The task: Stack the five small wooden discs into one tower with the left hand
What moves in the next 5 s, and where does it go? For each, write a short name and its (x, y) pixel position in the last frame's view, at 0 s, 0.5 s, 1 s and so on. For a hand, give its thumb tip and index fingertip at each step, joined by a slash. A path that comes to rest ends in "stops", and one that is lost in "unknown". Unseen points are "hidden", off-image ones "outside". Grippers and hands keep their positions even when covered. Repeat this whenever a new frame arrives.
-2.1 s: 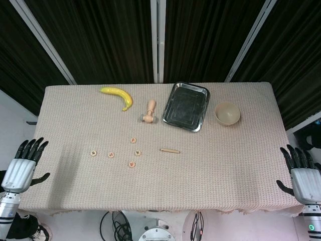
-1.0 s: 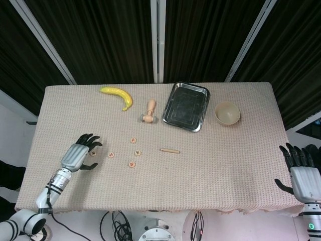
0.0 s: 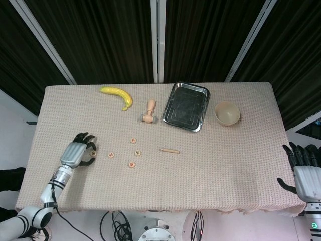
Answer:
wooden disc with black mark: (93, 153) (96, 155) (105, 155) (109, 155) stops
left robot hand: (94, 158)/(95, 150) (97, 158)/(97, 151) (105, 159)/(106, 151) (109, 159)/(111, 151) (110, 159)/(111, 151) (104, 158)/(106, 151) (99, 159)/(102, 152) (100, 160)/(102, 155) (101, 161)/(104, 156) (103, 161)/(106, 156) (109, 162)/(113, 150)

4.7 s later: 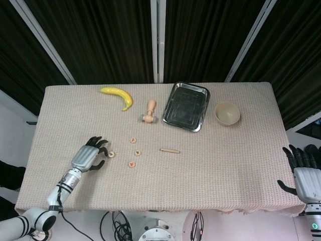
wooden disc with black mark: (138, 153) (138, 153) (138, 153) (138, 153) (138, 152) (137, 152) (125, 151) (114, 152) (111, 154) stops
left robot hand: (104, 161)/(107, 156) (112, 163)/(117, 146) (136, 165)/(143, 148) (140, 159)/(145, 146) (137, 156)/(140, 149) (136, 155)/(139, 149) (124, 155)/(127, 148) (114, 155)/(116, 148) (110, 157)/(112, 150) stops

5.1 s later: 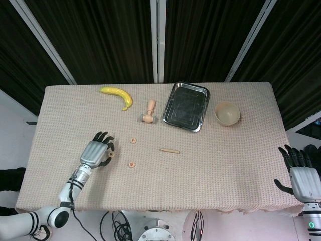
wooden disc with red mark: (132, 164) (132, 164) (132, 164) (132, 164) (131, 166) (131, 168) (129, 166) (119, 158) (112, 154) stops
left robot hand: (110, 158)/(113, 151) (110, 158)/(115, 148) (123, 170)/(129, 159) (128, 173)/(134, 162) (129, 171)/(133, 162) (129, 171)/(132, 164) (128, 169)/(130, 162) (118, 162)/(120, 155) (111, 158)/(113, 151) (110, 158)/(112, 151) (111, 159)/(115, 149)
right robot hand: (275, 180)/(279, 148) (274, 180)/(279, 148) (275, 181)/(280, 149) (277, 181)/(282, 149) (277, 181)/(283, 148) stops

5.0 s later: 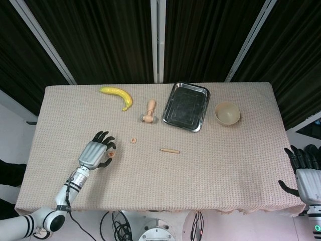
left robot hand: (111, 159)/(115, 149) (117, 161)/(122, 140) (121, 160)/(126, 133) (119, 157)/(124, 133) (118, 157)/(123, 133) (118, 158)/(122, 133) (116, 157)/(121, 133) (116, 157)/(121, 132) (116, 157)/(120, 132) (119, 157)/(123, 133) (128, 155)/(133, 135)

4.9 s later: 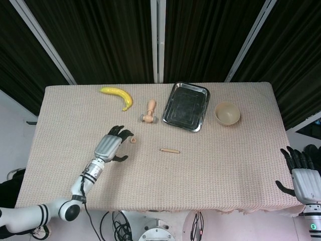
wooden disc with red mark: (133, 140) (133, 140) (133, 140) (133, 140) (133, 142) (134, 143) (128, 143) (114, 151) (111, 153) stops
left robot hand: (127, 156)/(133, 135) (131, 150)/(134, 133) (132, 147)/(134, 133) (132, 145)/(133, 135) (133, 146)/(134, 138) (134, 146)/(135, 139) (128, 147)/(129, 139) (114, 155)/(115, 147) (111, 157)/(111, 149) stops
right robot hand: (276, 181)/(281, 149) (280, 181)/(286, 149) (282, 181)/(288, 149) (283, 181)/(290, 149) (283, 181)/(290, 149) (283, 181)/(290, 149) (280, 180)/(286, 148) stops

